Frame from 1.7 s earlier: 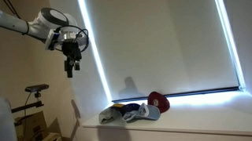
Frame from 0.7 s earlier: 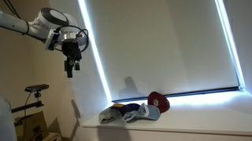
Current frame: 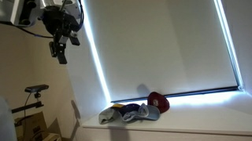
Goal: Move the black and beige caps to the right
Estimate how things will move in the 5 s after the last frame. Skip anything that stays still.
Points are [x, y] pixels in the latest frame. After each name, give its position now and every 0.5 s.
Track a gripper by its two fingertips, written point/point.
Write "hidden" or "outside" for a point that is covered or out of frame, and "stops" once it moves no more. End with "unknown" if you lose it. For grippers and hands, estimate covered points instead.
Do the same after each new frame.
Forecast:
gripper: [77, 44]/[65, 62] [75, 41]/[63, 60] [75, 41]/[63, 60] [75, 41]/[63, 60] [88, 34]/[77, 49] [100, 50]/[88, 57] [105, 63]/[91, 68] [99, 74]/[86, 78] [104, 83]/[93, 87] [107, 82]/[97, 86] [110, 75]/[101, 80]

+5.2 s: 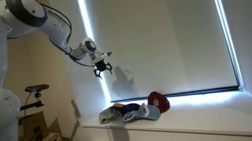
gripper: [111, 74]/[103, 79] [118, 89]/[109, 92] [117, 92]/[108, 95] [120, 101]/[111, 103] [117, 107]/[107, 106] [118, 107]/[108, 106] [119, 107]/[109, 106] [119, 112]/[109, 111] [120, 112]/[110, 111] [127, 107]/[117, 109] [127, 107]/[117, 108]

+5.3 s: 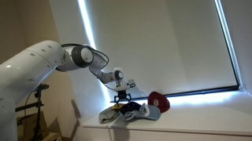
black cap with yellow brim: [128, 108] [128, 108] [128, 109] [127, 109] [127, 109] [124, 103] [119, 92] [128, 82] [145, 80] [157, 82] [171, 83]
gripper: [129, 105]/[119, 107] [130, 104]/[121, 107] [133, 109]/[123, 111] [131, 111]/[124, 112] [129, 112]/[127, 112] [127, 107]/[125, 107] [121, 90]/[119, 91] [130, 78]/[128, 79] [146, 77]/[144, 77] [162, 79]/[159, 79] [172, 81]/[169, 81]

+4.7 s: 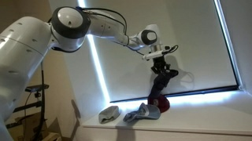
black cap with yellow brim: [161, 83] [176, 83] [185, 79] [202, 104] [204, 105] stops
gripper: [164, 80]/[162, 80] [178, 81]/[175, 81] [187, 78]/[184, 78] [187, 77]/[182, 78] [185, 78]/[179, 79] [156, 88]/[147, 89] [147, 91]/[138, 93] [133, 100]/[124, 103] [132, 99]/[123, 102] [132, 93]/[123, 94] [124, 99]/[115, 100]

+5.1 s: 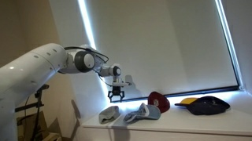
beige cap: [109, 115] [109, 115] [109, 115] [109, 115] [109, 114] [111, 113] [112, 112] [114, 107] [117, 94] [120, 82] [131, 75]
gripper: [121, 102]/[112, 102] [121, 102]/[112, 103] [120, 102]/[112, 104] [119, 103]/[111, 105] [117, 110]/[109, 112] [116, 113]/[110, 114] [116, 112]/[114, 112] [119, 101]/[119, 102] [120, 88]/[119, 88] [121, 71]/[121, 72] [131, 60]/[131, 60]

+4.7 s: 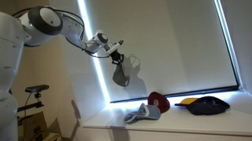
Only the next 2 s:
beige cap: [121, 76] [139, 75] [157, 74] [168, 94] [177, 112]
gripper: [124, 66]/[123, 66] [140, 58]/[140, 58] [159, 61]/[159, 61] [166, 65]/[164, 67] [143, 87]/[137, 93]

